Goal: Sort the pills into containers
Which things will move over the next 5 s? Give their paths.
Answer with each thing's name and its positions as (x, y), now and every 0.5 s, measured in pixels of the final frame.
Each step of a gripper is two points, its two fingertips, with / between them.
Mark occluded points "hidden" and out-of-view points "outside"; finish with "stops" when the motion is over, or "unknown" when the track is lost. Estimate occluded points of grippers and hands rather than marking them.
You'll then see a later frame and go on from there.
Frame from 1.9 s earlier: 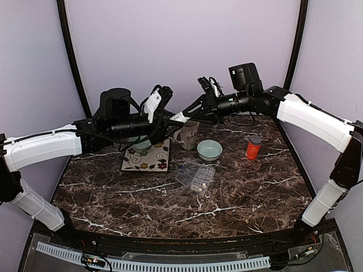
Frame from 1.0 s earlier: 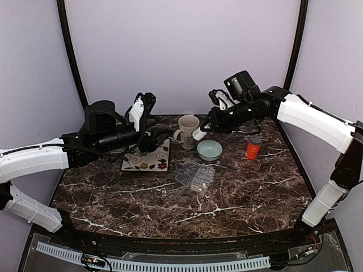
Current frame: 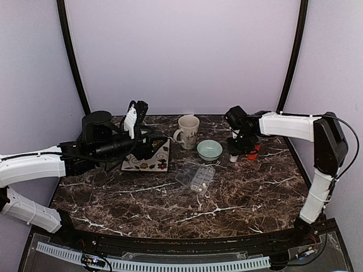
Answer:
robot's left gripper: (155, 129)/(167, 139) (155, 129)/(167, 139) (155, 129)/(167, 139) (155, 130)/(167, 139) (157, 143)/(169, 149) (164, 163)/(170, 165) (170, 169)/(173, 169) (173, 170)/(174, 170) (173, 172)/(173, 172) (173, 173)/(174, 173) (175, 174)/(175, 174)
robot's right gripper: (233, 152)/(239, 152) (232, 152)/(237, 151) (229, 150)/(237, 149) (229, 147)/(237, 146) (228, 139)/(236, 139) (225, 169)/(227, 168) (222, 176)/(223, 176) (220, 179)/(220, 179) (218, 178)/(218, 178) (217, 179)/(217, 179) (215, 178)/(215, 178)

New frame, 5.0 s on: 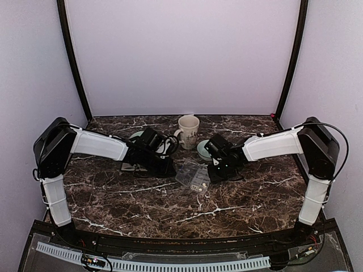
clear plastic pill organizer: (195, 176) (193, 176) (189, 178) (188, 180) (188, 181) (186, 182) stops
robot's left gripper: (175, 174)/(175, 174) (177, 174)/(178, 174) (179, 175)/(180, 175) (183, 172)/(183, 172) (186, 173)/(186, 173) (190, 176)/(190, 176) (189, 179)/(189, 179) (188, 183)/(188, 183) stops
robot's right gripper: (215, 178)/(215, 178) (211, 179)/(212, 179) (205, 181)/(205, 180) (201, 180)/(201, 180) (199, 181)/(200, 181) (199, 181)/(199, 181) (200, 182)/(200, 182) (200, 182)/(200, 182) (200, 183)/(200, 183) (197, 187)/(197, 187) (195, 187)/(196, 187)

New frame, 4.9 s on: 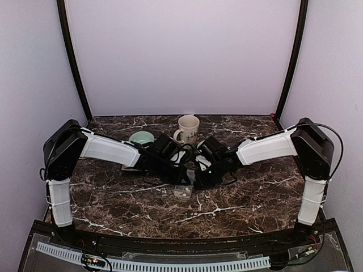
robot's left gripper: (188, 184)/(189, 184) (190, 184)/(190, 184) (191, 184)/(191, 184) (188, 183)/(189, 183) (183, 180)/(184, 180) (176, 180)/(179, 180) stops
robot's right gripper: (196, 187)/(196, 187) (195, 188)/(195, 188) (195, 188)/(195, 188) (195, 187)/(196, 187) (195, 187)/(196, 187) (194, 186)/(197, 186) (196, 182)/(202, 182) (192, 178)/(200, 178) (190, 179)/(198, 179) (190, 180)/(198, 180) (190, 183)/(198, 183)

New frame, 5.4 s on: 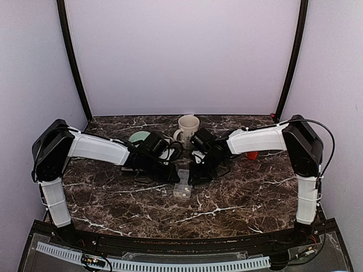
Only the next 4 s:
robot's left gripper: (176, 181)/(179, 181) (178, 182)/(181, 182) (179, 183)/(181, 183) (179, 184)/(181, 184) (174, 182)/(178, 182) (168, 162)/(174, 163) (126, 116)/(140, 118) (96, 124)/(110, 124) (87, 123)/(103, 123)
robot's right gripper: (189, 183)/(195, 183) (188, 184)/(194, 184) (185, 185)/(191, 186) (184, 186)/(186, 186) (182, 185)/(189, 186) (190, 179)/(198, 179) (219, 129)/(230, 129) (278, 120)/(289, 122) (282, 125)/(301, 132)

